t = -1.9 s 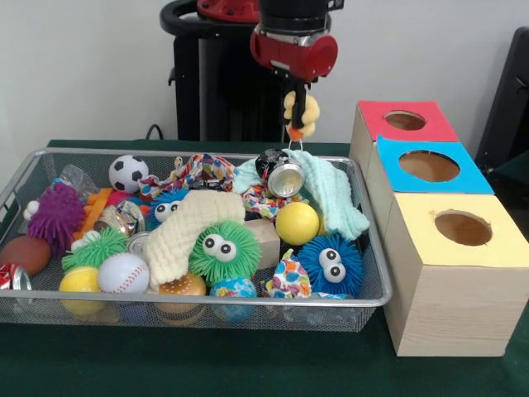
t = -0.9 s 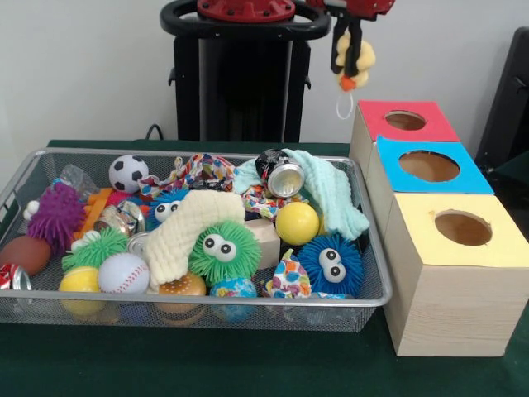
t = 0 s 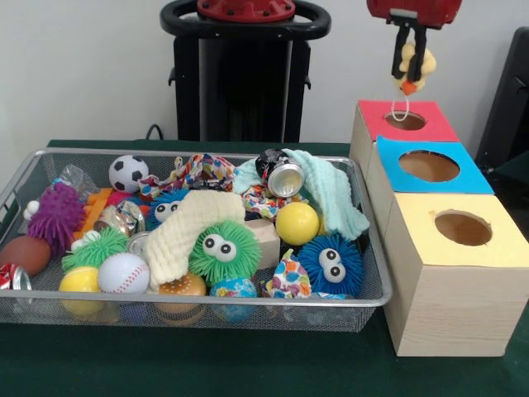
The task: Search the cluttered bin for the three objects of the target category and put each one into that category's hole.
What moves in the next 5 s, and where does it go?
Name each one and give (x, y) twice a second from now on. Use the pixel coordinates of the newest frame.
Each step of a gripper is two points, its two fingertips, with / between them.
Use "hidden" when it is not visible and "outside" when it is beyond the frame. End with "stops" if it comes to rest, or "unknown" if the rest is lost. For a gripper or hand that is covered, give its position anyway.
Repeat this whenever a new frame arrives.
small yellow plush duck: (415, 68) (410, 79) (384, 96) (374, 112) (374, 110) (385, 104) (402, 98) (408, 96) (403, 100) (399, 105) (399, 108)
gripper: (402, 82)/(401, 82) (382, 95)/(380, 94) (365, 114)/(364, 114) (360, 121)/(358, 120) (366, 114)/(364, 114) (382, 107)/(380, 107) (393, 105)/(392, 104) (396, 104)/(395, 104) (387, 110)/(386, 109) (386, 117)/(384, 116) (386, 117)/(385, 117)

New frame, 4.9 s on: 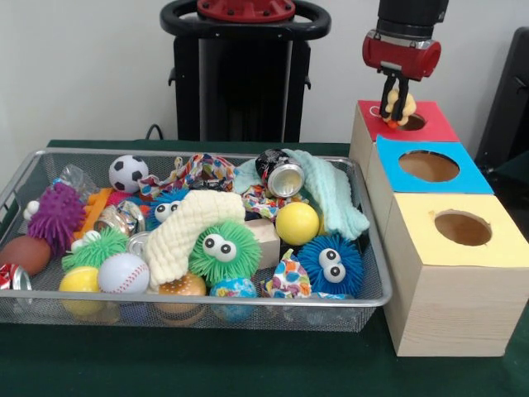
gripper: (386, 117)/(385, 117) (386, 117)/(384, 117) (387, 120)/(386, 119) (389, 125)/(388, 125) (391, 126)/(387, 125) (405, 131)/(381, 124) (404, 131)/(381, 124) (395, 128)/(388, 126) (388, 128)/(388, 128) (380, 113)/(380, 113) (384, 97)/(384, 97)

